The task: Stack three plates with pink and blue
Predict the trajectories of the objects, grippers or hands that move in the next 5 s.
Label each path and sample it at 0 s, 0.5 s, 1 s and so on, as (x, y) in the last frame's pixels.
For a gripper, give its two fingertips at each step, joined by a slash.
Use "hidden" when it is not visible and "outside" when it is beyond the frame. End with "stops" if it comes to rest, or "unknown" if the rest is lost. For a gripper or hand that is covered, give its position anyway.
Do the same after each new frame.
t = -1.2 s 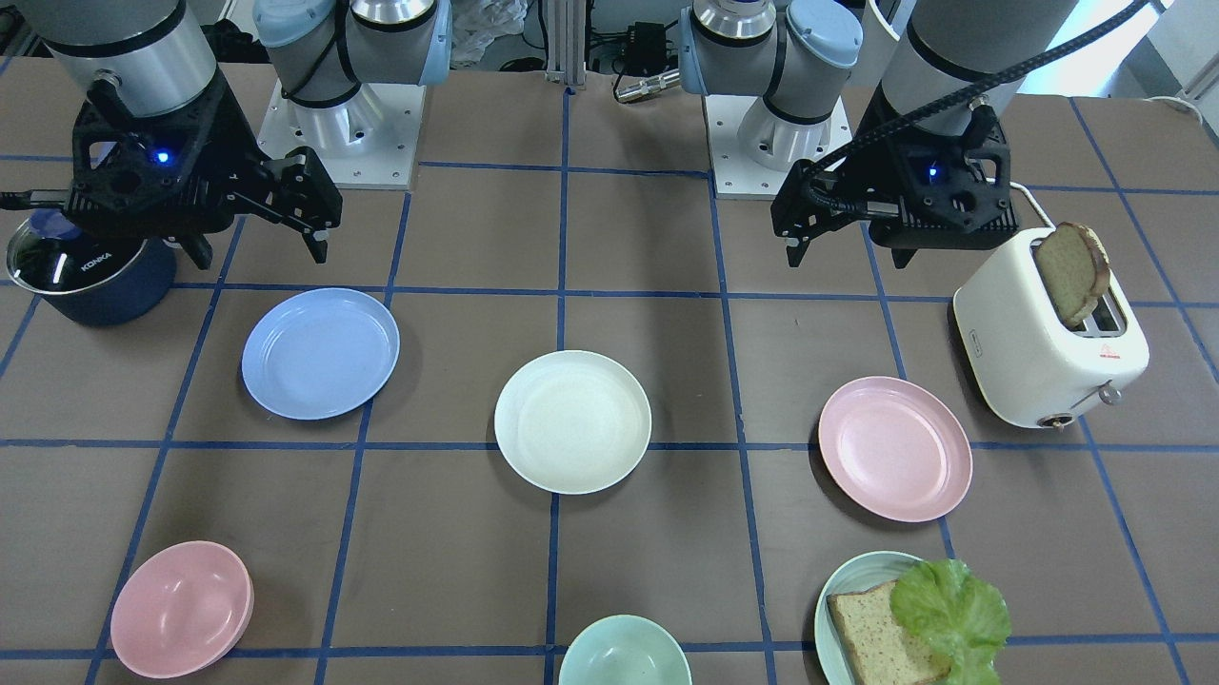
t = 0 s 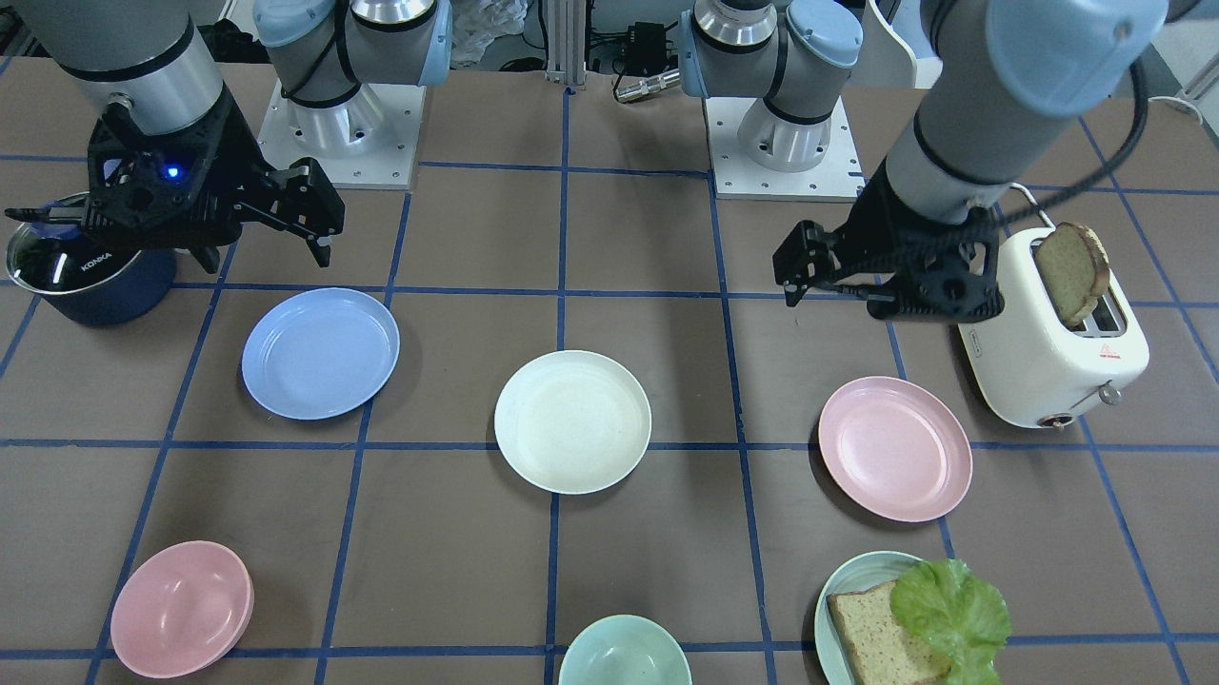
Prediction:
blue plate: (320, 352) (320, 352) (320, 352) (320, 352) (320, 352) (317, 360) (311, 374) (301, 376) (315, 380) (344, 385) (434, 390)
pink plate: (895, 447) (895, 447) (895, 447) (888, 447) (859, 446) (772, 434) (642, 413) (587, 413) (574, 417) stops
robot's left gripper: (880, 302)/(792, 300) (866, 428)/(792, 427) (859, 441)/(795, 438) (821, 440)/(810, 439) (800, 438)/(797, 438) (709, 424)/(706, 425) (559, 415)/(555, 416) (501, 414)/(498, 415) (527, 414)/(492, 417) (651, 418)/(570, 423) (745, 352)/(657, 356)
robot's right gripper: (323, 260)/(222, 266) (270, 294)/(178, 295) (255, 331)/(181, 328) (274, 346)/(209, 345) (278, 355)/(226, 355) (260, 360)/(255, 361) (243, 369)/(239, 370) (227, 371)/(224, 371) (218, 373)/(214, 373) (267, 374)/(264, 374) (412, 365)/(408, 365)

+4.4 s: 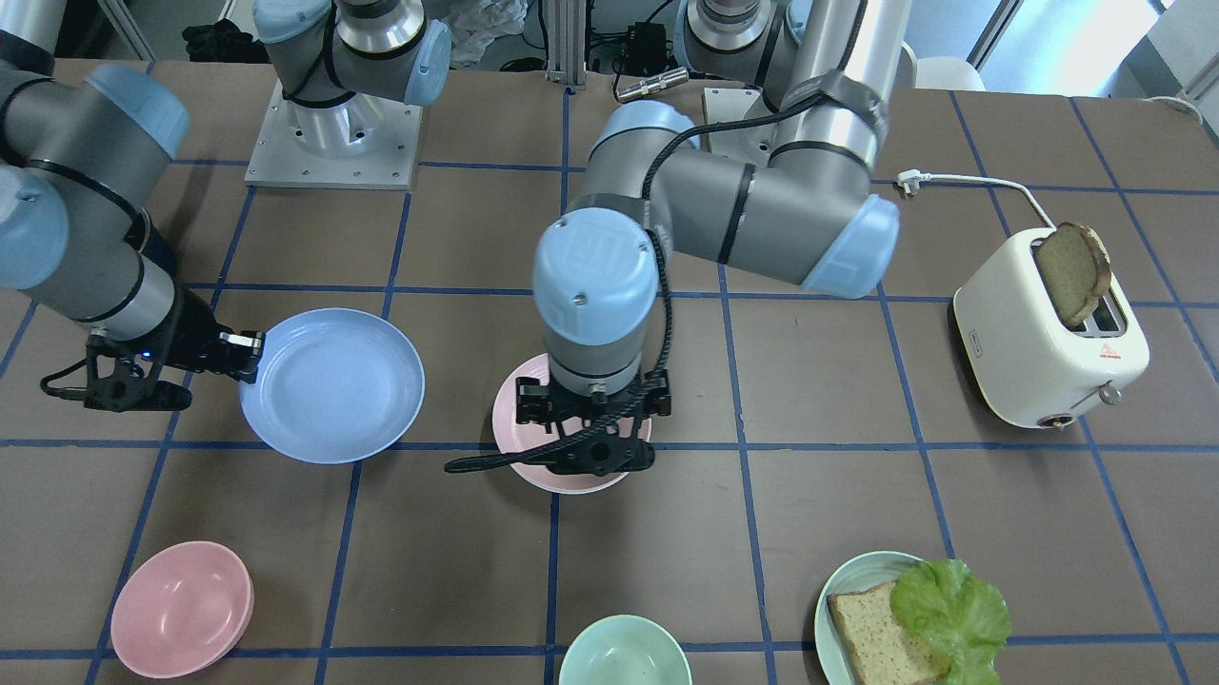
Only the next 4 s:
blue plate: (331, 384) (422, 390) (512, 395) (561, 405) (570, 417) stops
robot's left gripper: (631, 420)/(553, 425) (740, 368)/(652, 372) (771, 266)/(680, 268) (806, 259)/(718, 263) (824, 269)/(735, 271) stops
robot's right gripper: (254, 375)/(250, 375) (393, 365)/(390, 364) (477, 371)/(474, 370) (492, 385)/(469, 383) (457, 405)/(385, 402) (341, 342)/(250, 353) (298, 265)/(195, 275) (292, 260)/(188, 268) (293, 258)/(189, 267)

